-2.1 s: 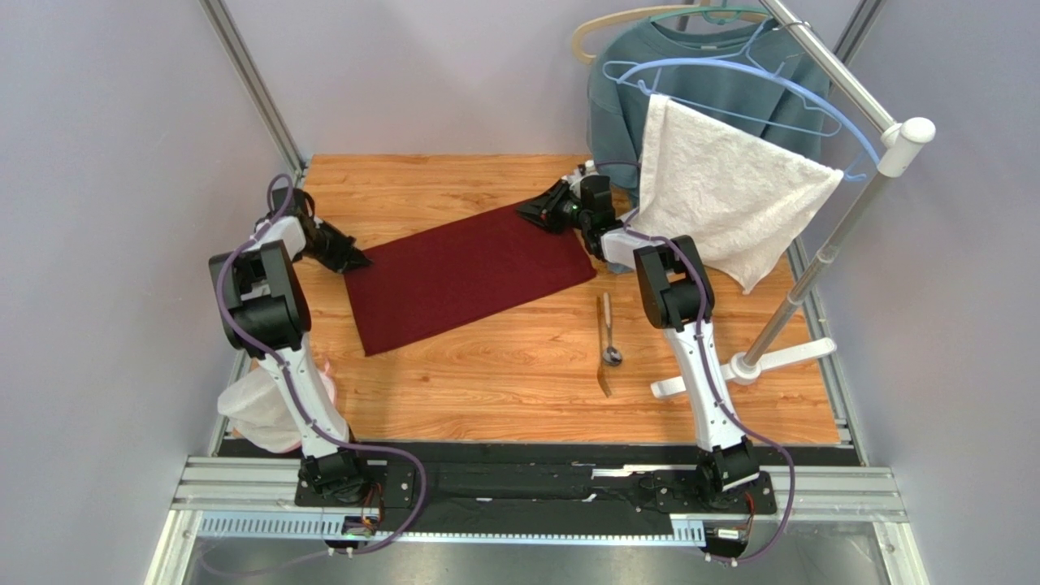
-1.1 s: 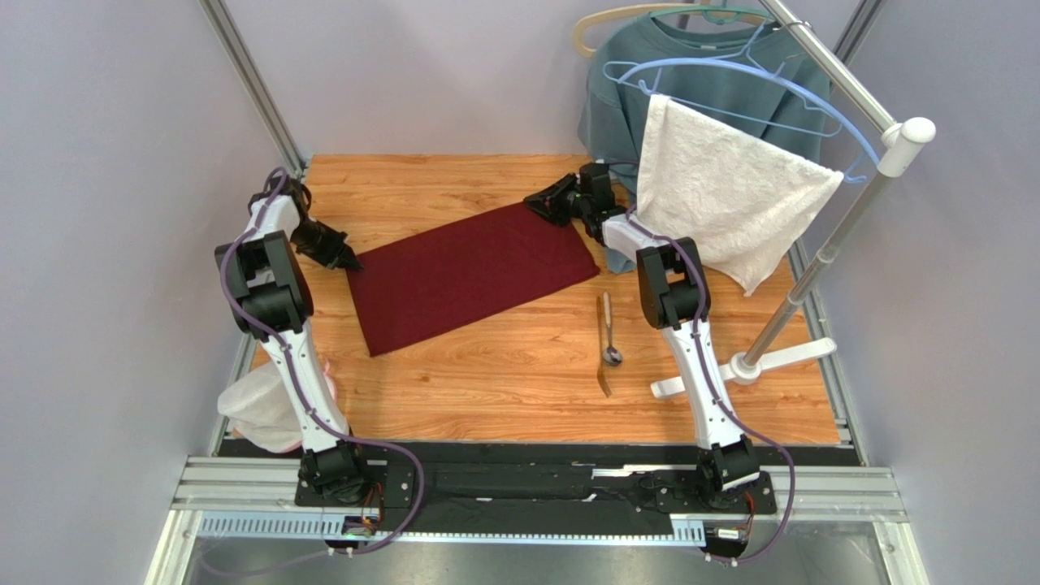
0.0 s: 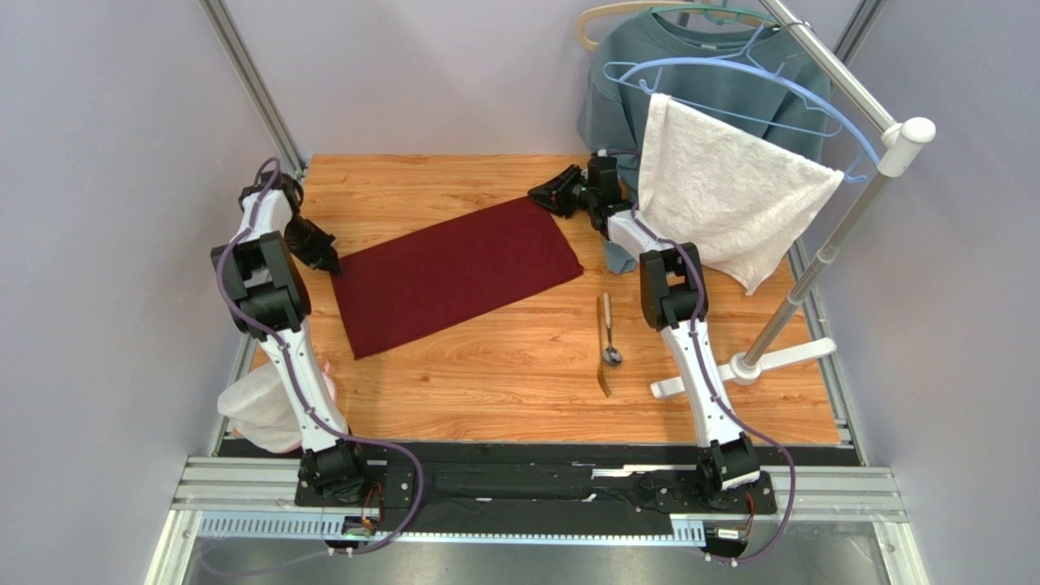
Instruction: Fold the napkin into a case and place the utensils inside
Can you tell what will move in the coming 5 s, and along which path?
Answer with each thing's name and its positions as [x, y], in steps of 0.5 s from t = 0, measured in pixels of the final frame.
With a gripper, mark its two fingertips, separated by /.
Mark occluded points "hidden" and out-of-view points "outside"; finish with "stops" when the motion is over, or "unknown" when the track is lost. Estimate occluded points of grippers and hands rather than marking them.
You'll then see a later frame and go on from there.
dark red napkin: [458, 278] [453, 283] [453, 282] [453, 281] [455, 282] [462, 282] [468, 279] [476, 277] [486, 275] [483, 278] [477, 280]
robot's left gripper: [339, 272]/[339, 272] [408, 262]/[414, 259] [429, 299]/[434, 298] [446, 293]/[451, 292] [465, 280]/[468, 279] [485, 261]/[486, 260] [495, 261]/[495, 260] [496, 258]/[496, 258] [508, 258]/[508, 258] [492, 251]/[492, 251] [486, 265]/[486, 265]
robot's right gripper: [532, 193]/[535, 199] [515, 222]/[536, 228] [553, 248]/[580, 240] [549, 252]/[567, 247] [551, 248]/[551, 248] [564, 236]/[564, 236] [567, 235]/[567, 235] [575, 233]/[575, 233] [569, 223]/[569, 223] [548, 221]/[548, 221] [525, 225]/[525, 225]

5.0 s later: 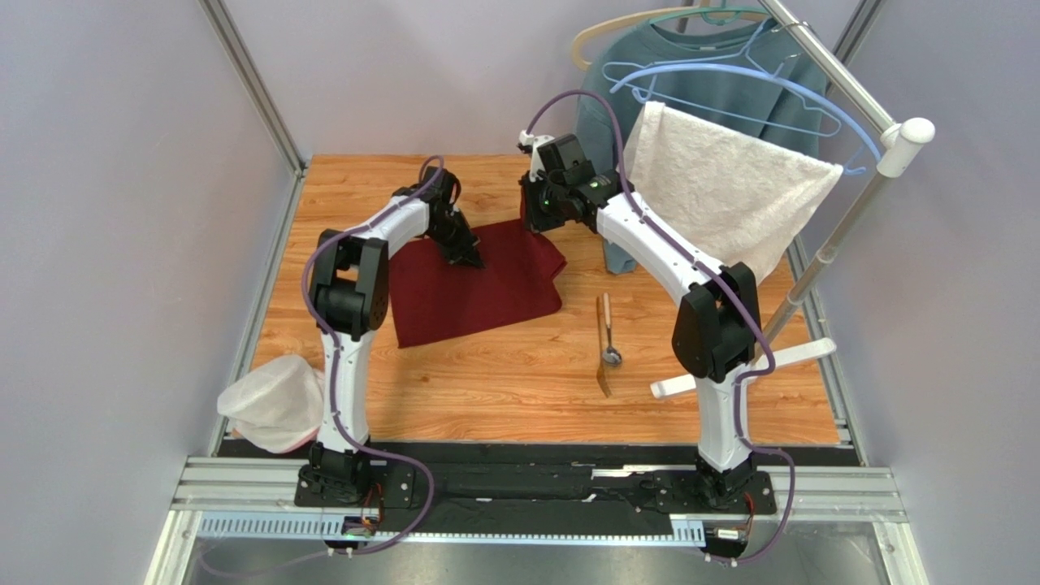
dark red napkin: [478, 280] [465, 285] [461, 288] [458, 289] stops
robot's left gripper: [485, 266]/[485, 266] [446, 281]/[446, 281] [416, 314]/[416, 314] [426, 312]/[426, 312] [397, 306]/[397, 306] [397, 307]/[397, 307] [393, 303]/[393, 303] [389, 305]/[389, 305] [383, 303]/[383, 303] stops
robot's right gripper: [527, 225]/[527, 225] [497, 229]/[497, 229] [454, 250]/[454, 250] [438, 255]/[438, 255] [430, 270]/[430, 270] [418, 265]/[418, 265] [414, 279]/[414, 279] [409, 284]/[409, 284] [411, 282]/[411, 282] [427, 290]/[427, 290] [404, 279]/[419, 283]

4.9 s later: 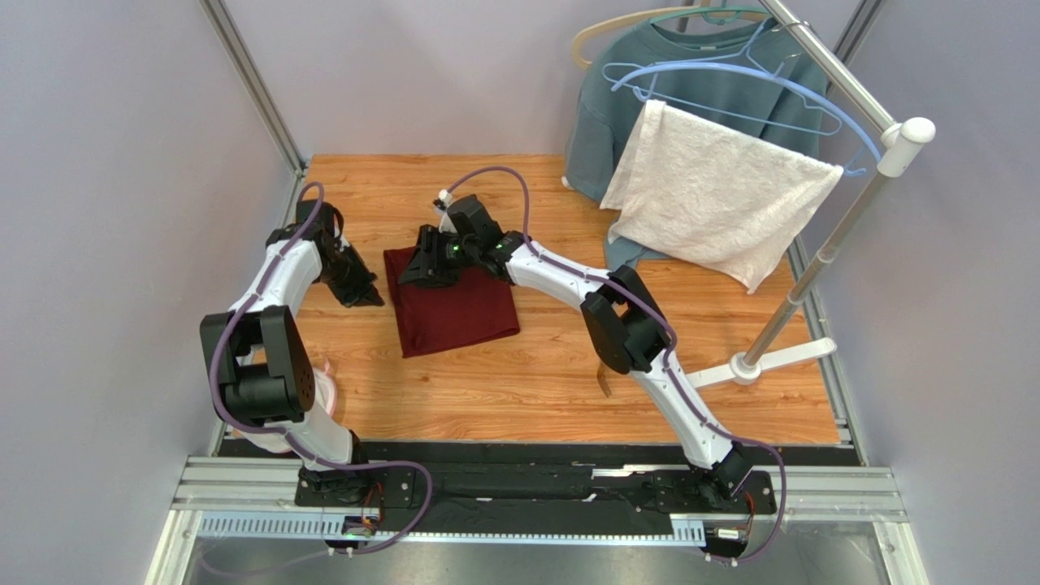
dark red napkin: [453, 296] [453, 294] [457, 309] [463, 321] [463, 322] [461, 322] [462, 317] [487, 303] [497, 297] stops
robot's left gripper: [381, 302]/[381, 302] [426, 283]/[426, 283] [464, 335]/[464, 335] [447, 249]/[457, 242] [436, 264]/[451, 253] [449, 260]/[457, 252] [448, 251]/[448, 251] [414, 277]/[424, 272] [429, 320]/[441, 313] [440, 342]/[448, 337] [439, 348]/[450, 342]
robot's right gripper: [404, 279]/[417, 282] [488, 295]/[494, 296] [531, 295]/[535, 295] [522, 282]/[531, 282] [494, 320]/[502, 320] [495, 326]/[503, 326] [502, 321]/[510, 321] [521, 271]/[534, 270] [522, 331]/[546, 330] [545, 340]/[568, 351] [549, 334]/[561, 348]

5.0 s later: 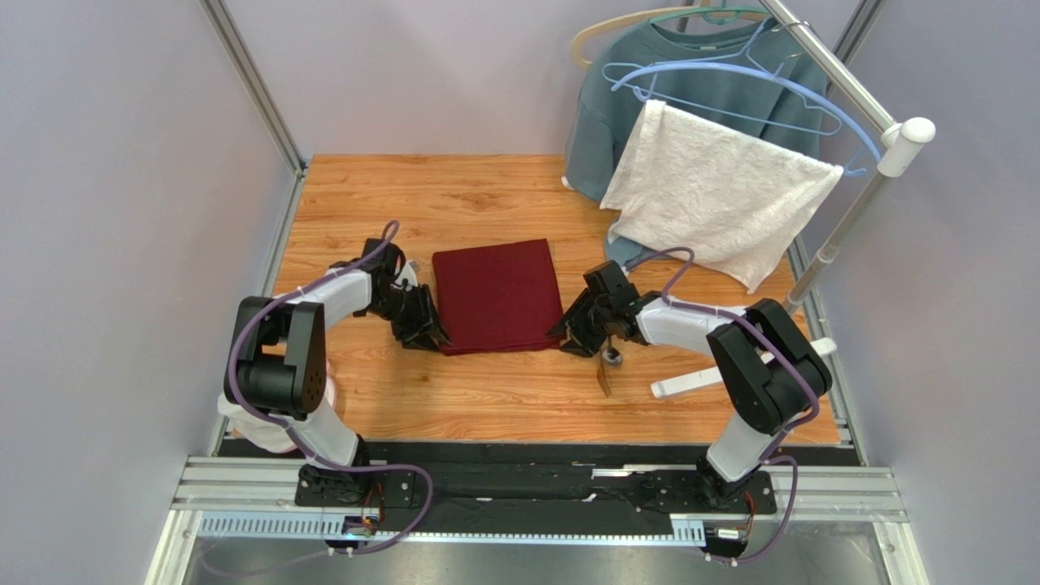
dark red napkin: [497, 297] [497, 299] [496, 300] [496, 301] [500, 299] [501, 296] [498, 276] [498, 275] [499, 291] [498, 301] [497, 302]
robot's left gripper: [439, 348]/[450, 342] [440, 352]/[450, 346] [445, 349]/[445, 349] [445, 350]/[445, 350] [447, 337]/[447, 337] [447, 286]/[447, 286] [439, 209]/[439, 209] [439, 193]/[439, 193] [439, 254]/[439, 254] [459, 340]/[459, 340] [455, 350]/[455, 350]
robot's right gripper: [549, 334]/[561, 348] [554, 336]/[562, 349] [551, 329]/[561, 349] [552, 340]/[556, 349] [562, 342]/[562, 342] [557, 262]/[557, 262] [529, 186]/[529, 186] [526, 169]/[526, 169] [541, 224]/[541, 224] [553, 298]/[553, 298] [557, 312]/[557, 312]

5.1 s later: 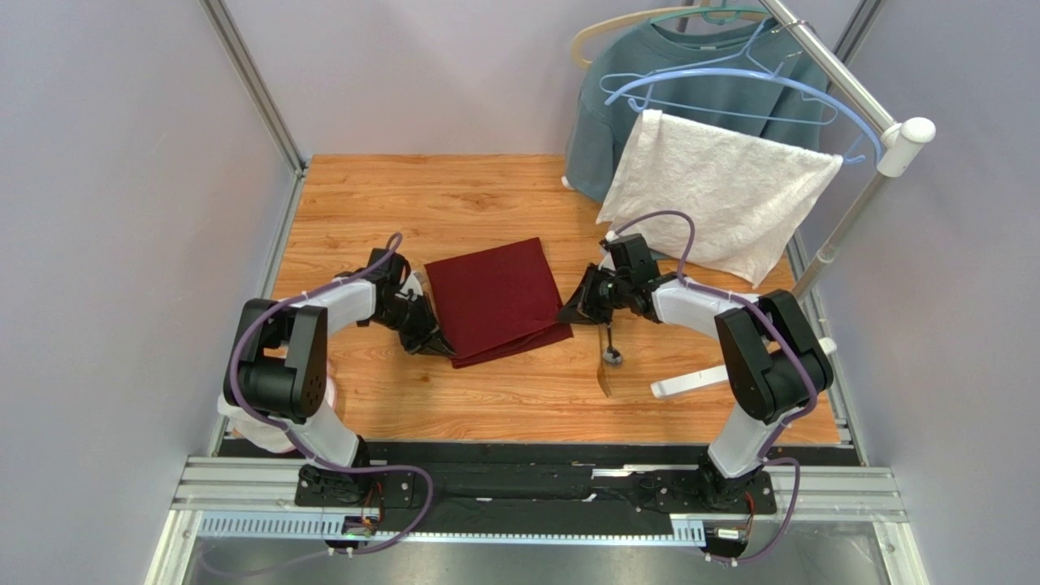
robot's left gripper: [454, 353]/[454, 353] [454, 356]/[454, 356] [451, 339]/[454, 338] [459, 367]/[459, 367] [455, 291]/[455, 291] [439, 291]/[439, 291] [431, 282]/[431, 282] [425, 282]/[425, 282] [464, 321]/[464, 321] [465, 353]/[465, 353] [448, 250]/[448, 250]
robot's right gripper: [558, 317]/[558, 317] [560, 327]/[560, 327] [561, 309]/[576, 312] [561, 340]/[565, 341] [534, 294]/[545, 296] [513, 270]/[522, 274] [514, 244]/[521, 250] [524, 244]/[530, 250] [522, 237]/[530, 243] [519, 236]/[526, 243] [506, 232]/[518, 237]

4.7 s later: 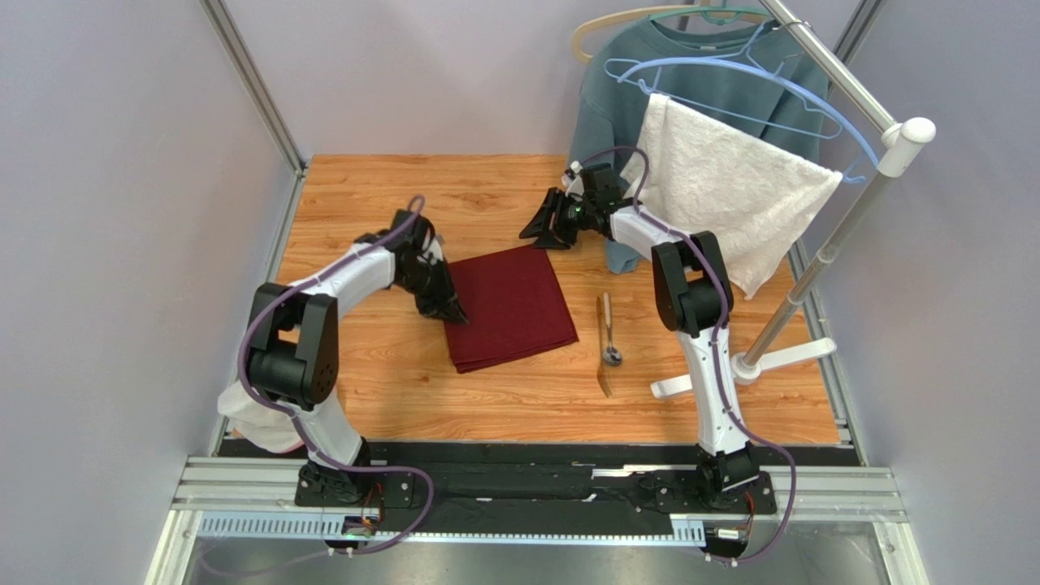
dark red napkin: [507, 309] [505, 309] [505, 309] [505, 309] [507, 307] [512, 310] [519, 320] [522, 325] [514, 321] [505, 317] [504, 318]
robot's left gripper: [465, 318]/[465, 318] [450, 270]/[450, 270] [444, 275]/[444, 275] [438, 281]/[438, 281] [438, 286]/[438, 286] [437, 287]/[437, 287] [436, 282]/[436, 282] [465, 277]/[465, 277] [466, 308]/[466, 308] [454, 305]/[454, 305] [455, 311]/[455, 311]
robot's right gripper: [523, 235]/[534, 243] [471, 256]/[472, 257] [435, 292]/[435, 292] [436, 306]/[436, 306] [446, 330]/[446, 330] [463, 360]/[463, 360] [476, 387]/[476, 387] [503, 338]/[511, 340] [586, 329]/[599, 330] [581, 338]/[593, 339] [567, 338]/[579, 339]

